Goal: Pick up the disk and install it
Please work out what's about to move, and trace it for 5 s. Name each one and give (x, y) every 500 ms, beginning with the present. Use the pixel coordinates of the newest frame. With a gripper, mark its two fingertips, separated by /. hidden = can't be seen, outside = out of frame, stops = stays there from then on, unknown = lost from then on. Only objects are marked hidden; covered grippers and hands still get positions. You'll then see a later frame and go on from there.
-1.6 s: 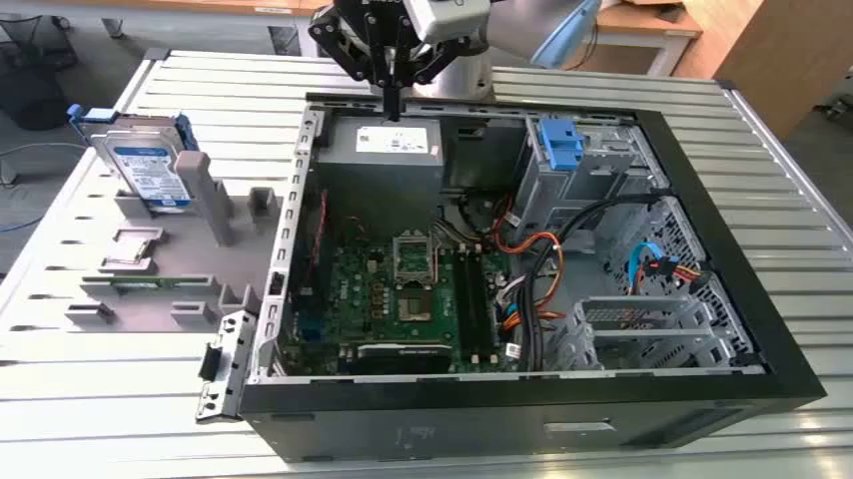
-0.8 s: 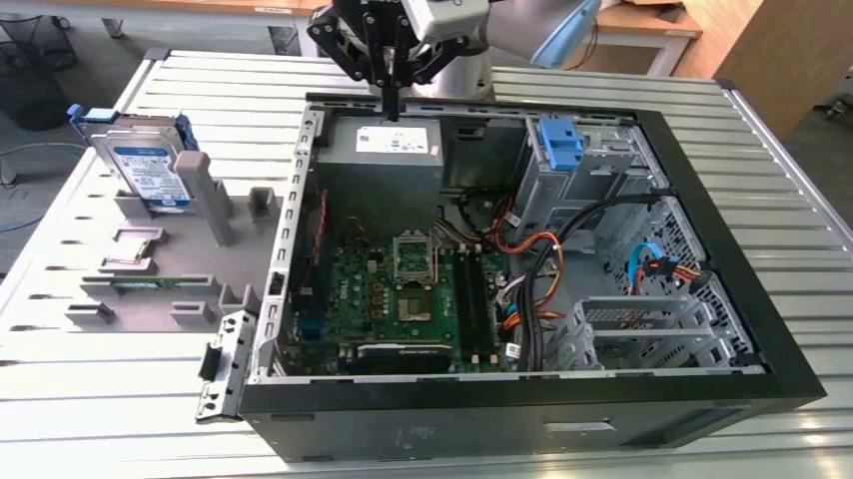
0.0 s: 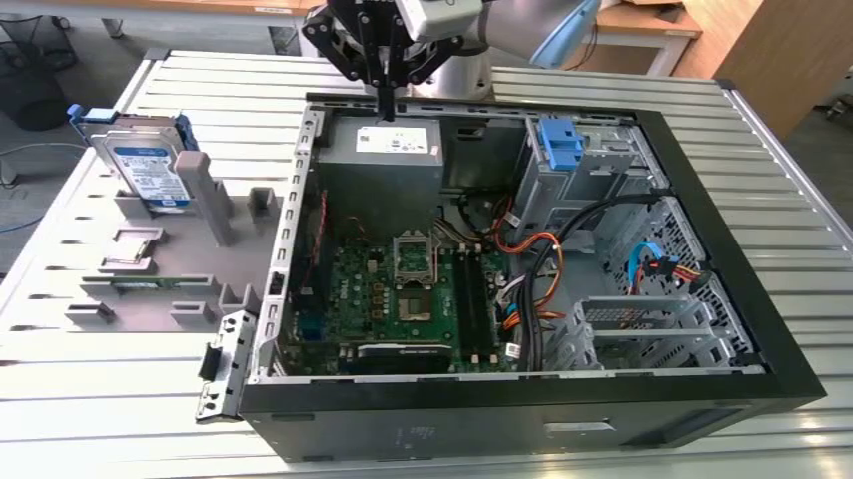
gripper: (382, 120)/(391, 120) (378, 120)/(386, 120) (373, 120)/(381, 120) (369, 120)/(377, 120) (365, 120)/(373, 120) (361, 120)/(369, 120) (357, 120)/(365, 120) (354, 120)/(362, 120) (351, 120)/(359, 120) (346, 120)/(355, 120) (342, 120)/(350, 120)

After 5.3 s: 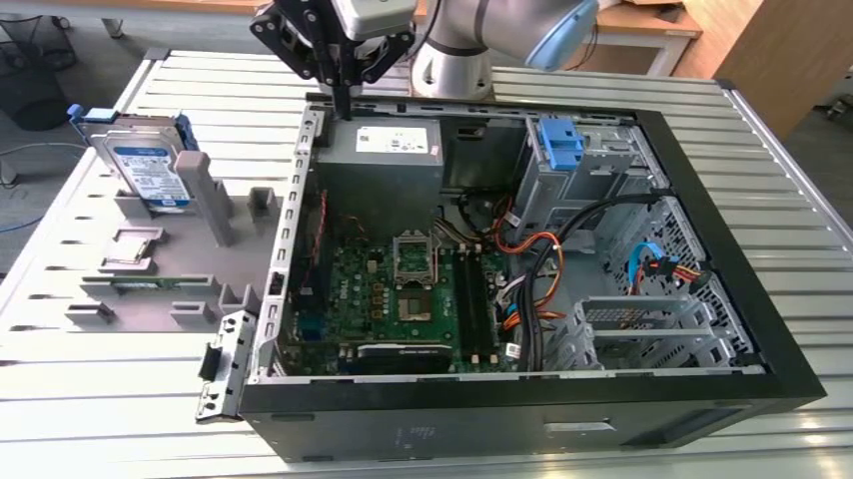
gripper: (340, 120)/(348, 120) (335, 119)/(343, 119) (330, 119)/(338, 119) (325, 119)/(333, 119) (320, 118)/(328, 118) (316, 118)/(324, 118) (314, 118)/(322, 118) (311, 118)/(319, 118) (308, 118)/(316, 118) stops

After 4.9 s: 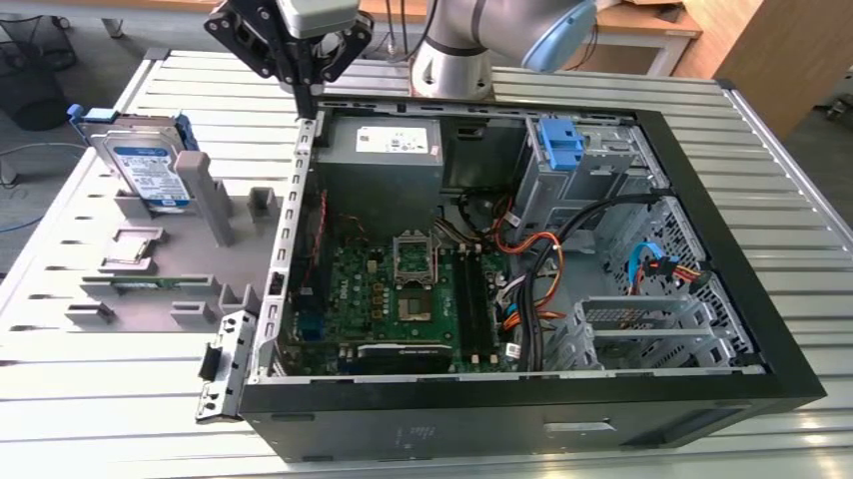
gripper: (304, 118)/(312, 118) (298, 118)/(306, 118) (292, 118)/(300, 118) (287, 117)/(295, 117) (279, 117)/(287, 117) (272, 117)/(280, 117) (266, 117)/(274, 117) (261, 117)/(269, 117) (259, 117)/(267, 117) stops

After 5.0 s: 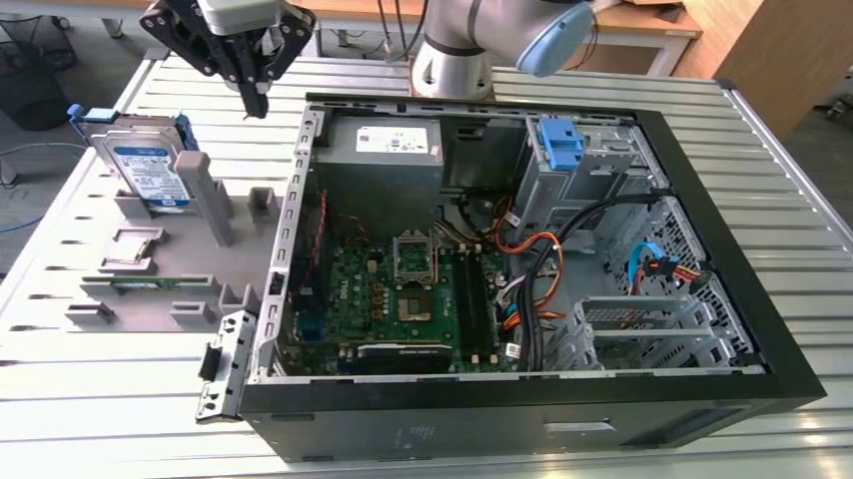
gripper: (253, 117)/(261, 117) (244, 116)/(252, 116) (236, 116)/(244, 116) (229, 116)/(237, 116) (222, 116)/(230, 116) (217, 116)/(225, 116) (216, 116)/(224, 116) (214, 116)/(222, 116) (213, 116)/(221, 116) (208, 116)/(217, 116) (201, 116)/(209, 116)

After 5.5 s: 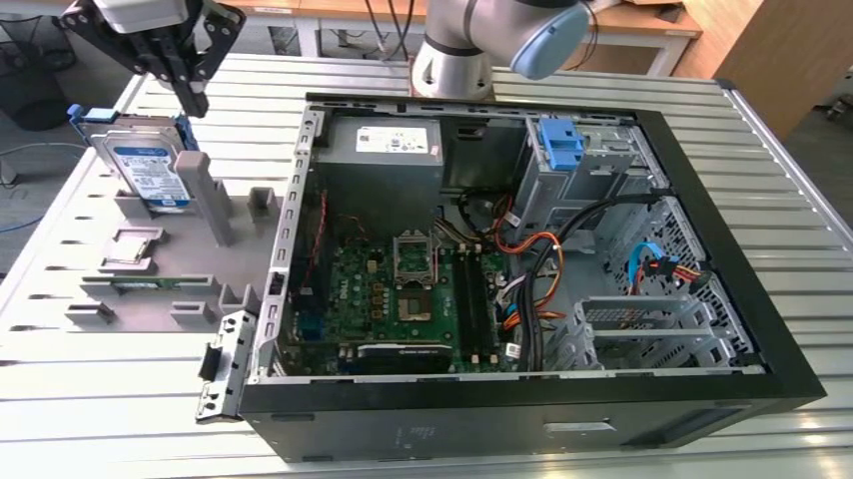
gripper: (192, 116)/(200, 116) (183, 117)/(191, 117) (172, 117)/(180, 117) (163, 118)/(171, 118) (158, 118)/(166, 118) (155, 118)/(163, 118) (151, 118)/(159, 118) (148, 118)/(155, 118) stops

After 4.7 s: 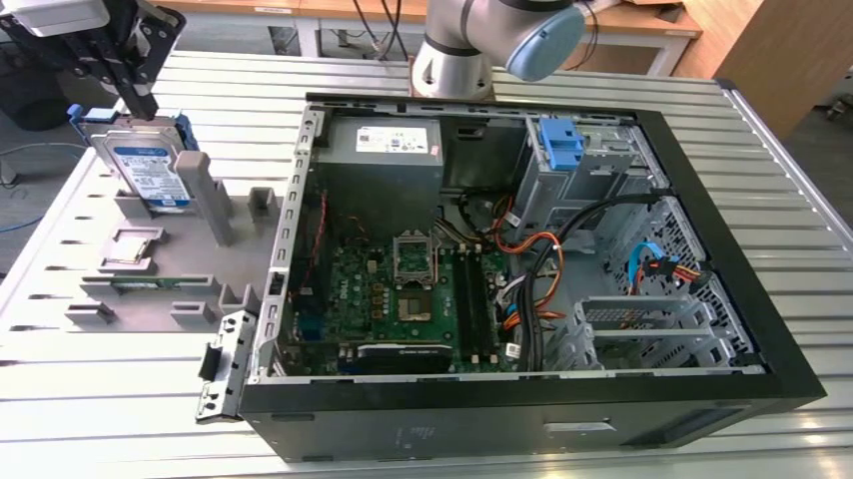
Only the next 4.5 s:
gripper: (143, 118)/(151, 118) (140, 118)/(148, 118) (138, 118)/(146, 118) (136, 118)/(144, 118) (133, 118)/(141, 118) (131, 118)/(139, 118) (128, 118)/(136, 118) (126, 118)/(134, 118) stops

